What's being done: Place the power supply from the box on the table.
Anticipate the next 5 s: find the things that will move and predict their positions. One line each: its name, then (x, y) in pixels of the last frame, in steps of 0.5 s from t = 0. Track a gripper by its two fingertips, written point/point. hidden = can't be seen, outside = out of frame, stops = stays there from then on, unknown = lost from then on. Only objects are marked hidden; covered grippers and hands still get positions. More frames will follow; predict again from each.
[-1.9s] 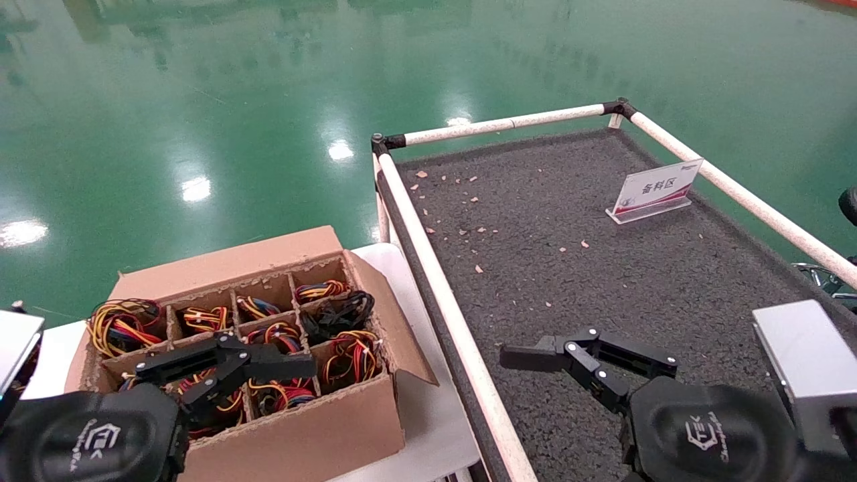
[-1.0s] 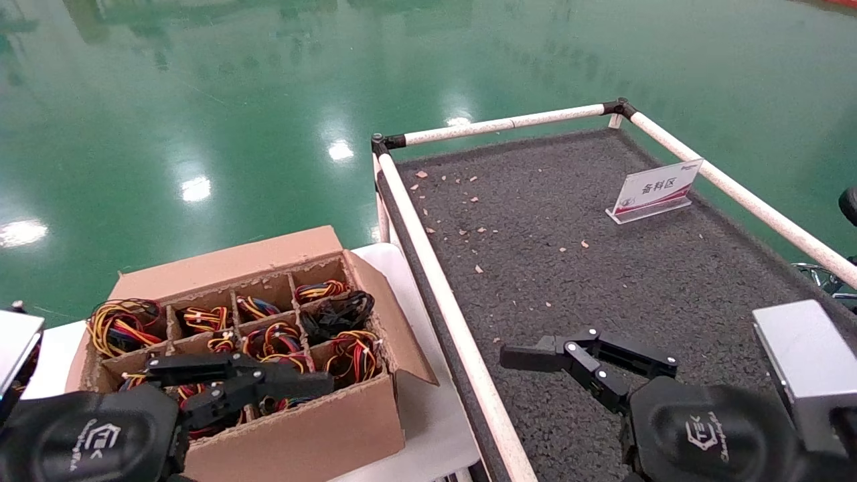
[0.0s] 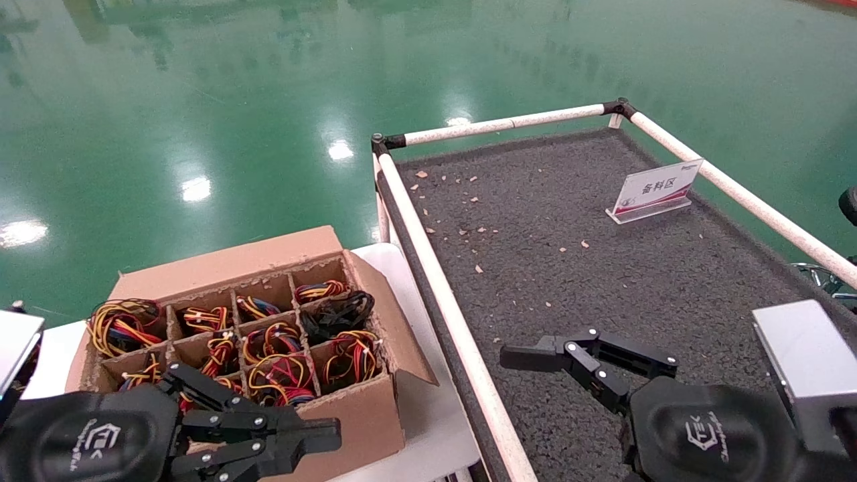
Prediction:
gray power supply with colored cables: (355, 384) (355, 384) (355, 384) (355, 384) (355, 384) (355, 384) (355, 384) (360, 371) (400, 286) (440, 200) (479, 130)
robot's left gripper: (269, 446)/(270, 433) (269, 444)/(270, 434) (265, 463)/(269, 418) outside/(261, 395) outside/(251, 382) stops
robot's right gripper: outside/(502, 393) outside/(507, 409) (441, 480)/(457, 404) (373, 437)/(393, 372) (346, 418)/(368, 361) (342, 404)/(362, 359) (345, 388)/(355, 366) (342, 372)/(345, 367) (321, 289)/(323, 287) (347, 88)/(349, 88) outside

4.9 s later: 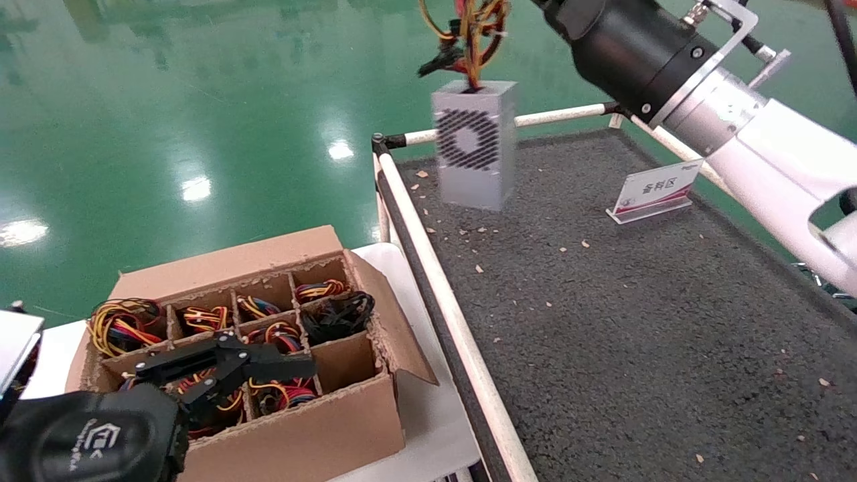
gray power supply with colored cables: (474, 126) (510, 155) (511, 179) (487, 199) (464, 220) (467, 221) (451, 205) stops
robot's right gripper: outside (522, 41)/(524, 41) (496, 72)/(499, 72) (458, 83)/(460, 83) (437, 113)/(439, 112) (438, 124)/(440, 123) (433, 108)/(435, 107) (438, 123)/(440, 121) (455, 130)/(457, 129) (452, 132)/(461, 128) (445, 136)/(470, 124)

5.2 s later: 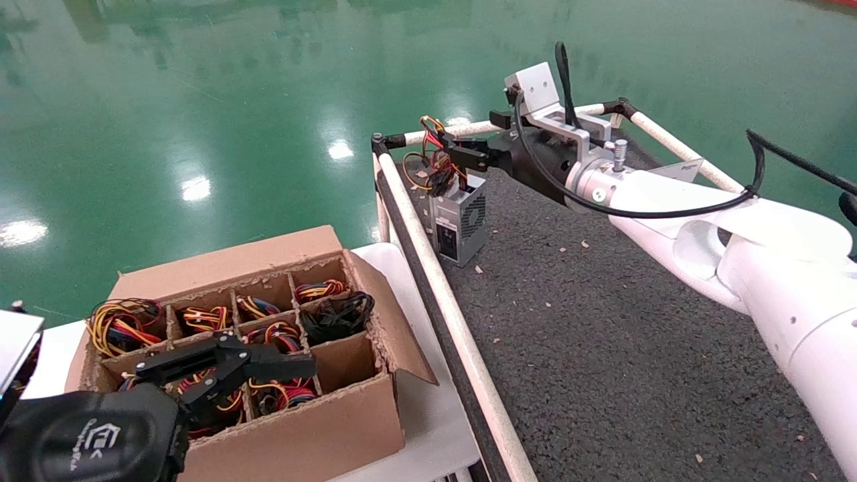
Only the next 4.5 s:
robot's right gripper: (442, 139)/(474, 124) (436, 154)/(477, 135) (444, 184)/(483, 157) (459, 257)/(491, 209) (483, 432)/(497, 331) outside/(504, 416) outside/(502, 398) outside/(502, 392) stops

